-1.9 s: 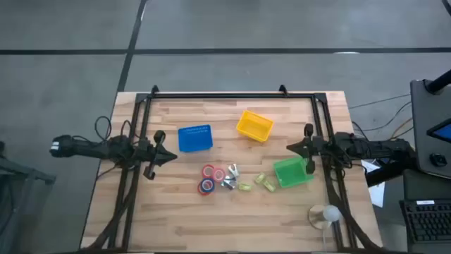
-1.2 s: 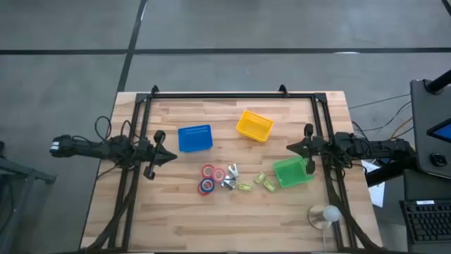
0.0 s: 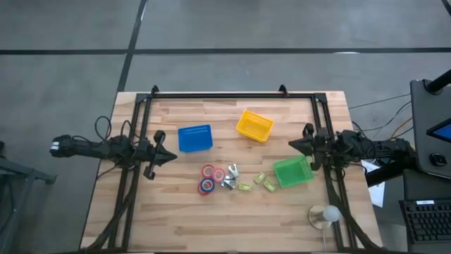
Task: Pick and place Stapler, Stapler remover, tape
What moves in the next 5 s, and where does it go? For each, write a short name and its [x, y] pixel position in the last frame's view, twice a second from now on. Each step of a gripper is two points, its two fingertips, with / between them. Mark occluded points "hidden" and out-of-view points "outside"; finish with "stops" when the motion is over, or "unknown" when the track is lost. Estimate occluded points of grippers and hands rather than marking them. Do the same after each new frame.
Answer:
robot's right gripper: [289, 144]/[289, 144] [271, 157]/[271, 154] [254, 170]/[259, 159] [252, 179]/[260, 166] [255, 183]/[262, 169] [255, 185]/[262, 172] [256, 187]/[263, 174] [256, 185]/[262, 175] [253, 184]/[257, 175] [258, 184]/[262, 175] [270, 182]/[275, 172]

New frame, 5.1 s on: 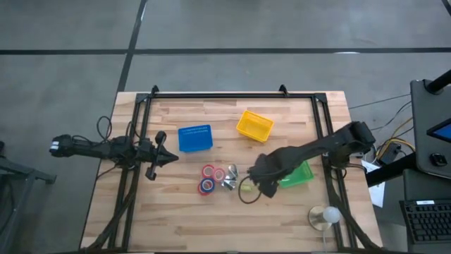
robot's right gripper: [273, 180]/[278, 171] [288, 171]/[296, 165] [292, 171]/[301, 166] [290, 171]/[299, 166] [288, 171]/[299, 165] [270, 173]/[278, 164] [259, 189]/[265, 178] [262, 189]/[267, 180] [263, 190]/[268, 180] [263, 191]/[268, 182] [257, 197]/[261, 188]

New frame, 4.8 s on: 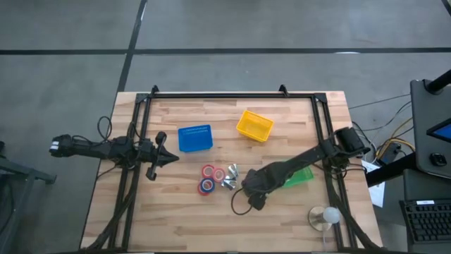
robot's right gripper: [258, 197]/[263, 188] [259, 198]/[263, 189] [261, 200]/[265, 192] [262, 194]/[264, 190] [261, 197]/[263, 192] [261, 198]/[264, 189] [261, 197]/[263, 191] [259, 196]/[260, 191] [277, 181]/[277, 175] [290, 172]/[290, 167] [295, 170]/[296, 165]

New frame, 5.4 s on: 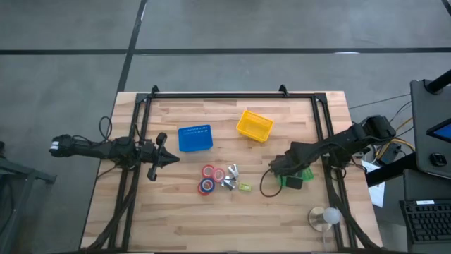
robot's right gripper: [293, 170]/[294, 165] [292, 171]/[293, 164] [288, 172]/[290, 162] [260, 184]/[262, 173] [249, 191]/[249, 181] [246, 193]/[246, 182] [245, 191]/[245, 183] [248, 188]/[248, 184] [256, 185]/[255, 181] [275, 174]/[277, 170] [286, 173]/[288, 168]

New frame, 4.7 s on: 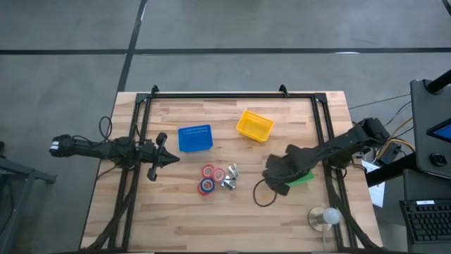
robot's right gripper: [282, 173]/[284, 168] [288, 174]/[290, 170] [285, 176]/[288, 172] [284, 179]/[287, 175] [283, 180]/[288, 173] [277, 177]/[283, 168] [259, 177]/[263, 167] [246, 172]/[251, 163] [240, 168]/[246, 161] [235, 169]/[241, 162] [234, 168]/[240, 161]

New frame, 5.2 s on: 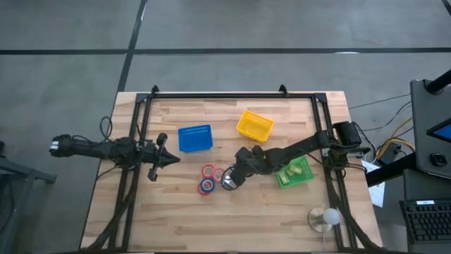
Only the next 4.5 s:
silver staple remover: [233, 170] [233, 170] [233, 170] [233, 170] [233, 168] [233, 163] [233, 158] hidden hidden hidden
robot's right gripper: [234, 168]/[240, 161] [234, 167]/[239, 162] [234, 168]/[238, 164] [235, 169]/[238, 165] [236, 167]/[237, 165] [235, 163]/[235, 163] [236, 153]/[236, 153] [249, 134]/[249, 134] [256, 122]/[256, 122] [261, 124]/[261, 124]

